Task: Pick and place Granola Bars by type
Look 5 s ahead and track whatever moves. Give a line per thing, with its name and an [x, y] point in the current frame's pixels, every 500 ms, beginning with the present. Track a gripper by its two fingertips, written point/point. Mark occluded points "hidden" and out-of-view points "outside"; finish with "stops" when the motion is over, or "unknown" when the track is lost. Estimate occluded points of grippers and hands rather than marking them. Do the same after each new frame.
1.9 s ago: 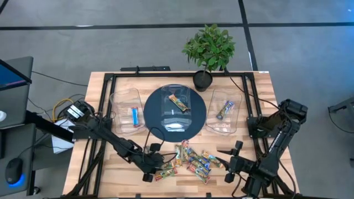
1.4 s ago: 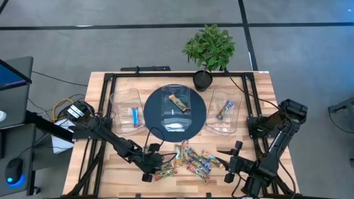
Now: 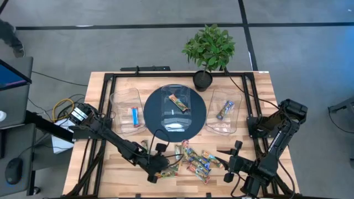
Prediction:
green and orange granola bar: [169, 167] [177, 146] [183, 119] [181, 104] [176, 103] stops
green and orange granola bar: [179, 103] [179, 103] [179, 103] [179, 104] [179, 109] [179, 112] stops
robot's left gripper: [170, 164]/[169, 167] [181, 137]/[181, 139] [187, 113]/[187, 115] [177, 102]/[177, 104] [176, 102]/[177, 106] [175, 112]/[176, 117] [160, 141]/[159, 146] [160, 159]/[158, 165] [162, 163]/[160, 169] stops
robot's right gripper: [215, 157]/[217, 151] [215, 157]/[217, 151] [215, 157]/[217, 151] [215, 157]/[217, 151] [215, 157]/[217, 151] [213, 155]/[215, 149] [210, 153]/[212, 147] [205, 153]/[207, 148] [209, 161]/[211, 156] [205, 167]/[206, 162] [201, 171]/[201, 166]

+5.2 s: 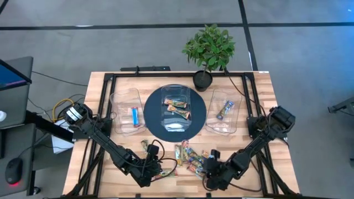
blue granola bar: [199, 165] [200, 164] [205, 164] [205, 164] [205, 164] [205, 164] [204, 164] [203, 166] [202, 168] [202, 167] [213, 142]
robot's right gripper: [201, 172]/[202, 167] [202, 170]/[203, 165] [206, 170]/[207, 165] [209, 166]/[211, 160] [207, 169]/[210, 161] [208, 169]/[211, 161] [210, 171]/[212, 165] [211, 171]/[213, 164] [210, 171]/[211, 167] [208, 169]/[209, 165] [218, 147]/[221, 143]

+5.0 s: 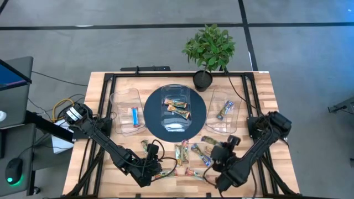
blue granola bar: [213, 142] [212, 132] [216, 128] [221, 120] [226, 109] [225, 113] stops
robot's left gripper: [162, 161]/[161, 167] [163, 160]/[161, 166] [162, 160]/[161, 166] [163, 159]/[162, 165] [164, 158]/[163, 163] [164, 158]/[163, 163] [165, 158]/[164, 163] [164, 169]/[162, 174] [166, 171]/[164, 178] [167, 172]/[164, 181] [165, 168]/[163, 177]
robot's right gripper: [218, 147]/[221, 143] [215, 134]/[217, 131] [217, 133]/[220, 129] [230, 118]/[233, 115] [232, 112]/[234, 109] [230, 113]/[235, 107] [220, 125]/[225, 118] [213, 164]/[213, 156] [211, 167]/[212, 160] stops

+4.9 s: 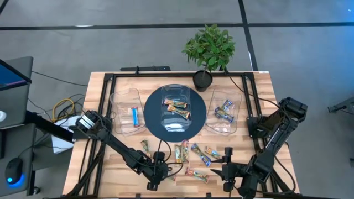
green and red granola bar: [165, 175] [165, 175] [165, 174] [165, 173] [161, 164] [151, 145] [143, 132] [135, 121] [127, 110] [129, 108] [130, 108]
robot's left gripper: [165, 168]/[163, 177] [165, 167]/[163, 176] [164, 169]/[163, 173] [165, 168]/[163, 173] [163, 153]/[162, 157] [149, 136]/[149, 140] [137, 123]/[138, 126] [122, 110]/[125, 114] [121, 107]/[124, 109] [122, 102]/[126, 104] [125, 103]/[129, 105]

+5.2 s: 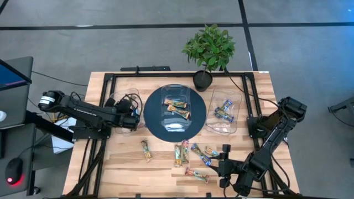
robot's left gripper: [125, 103]/[129, 105] [124, 102]/[130, 107] [136, 108]/[141, 115] [151, 126]/[152, 135] [151, 143]/[150, 153] [158, 148]/[157, 157] [158, 148]/[158, 157] [159, 146]/[158, 155] stops
robot's right gripper: [208, 165]/[209, 158] [208, 165]/[209, 158] [207, 164]/[208, 157] [205, 161]/[206, 154] [201, 158]/[202, 151] [198, 160]/[199, 154] [199, 160]/[200, 154] [198, 159]/[199, 153] [197, 156]/[199, 150] [198, 155]/[200, 150] [198, 159]/[199, 153]

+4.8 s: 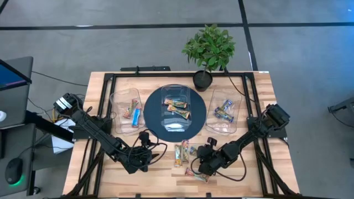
blue granola bar: [200, 155] [200, 161] [200, 162] [199, 161] [208, 147] [215, 135] [222, 120] [228, 106] [225, 103] stops
robot's right gripper: [198, 156]/[199, 151] [198, 163]/[199, 159] [198, 162]/[199, 159] [197, 163]/[197, 160] [209, 147]/[210, 144] [213, 136]/[213, 134] [219, 120]/[221, 118] [227, 108]/[229, 107] [226, 105]/[228, 103] [225, 104]/[229, 101] [222, 107]/[227, 103]

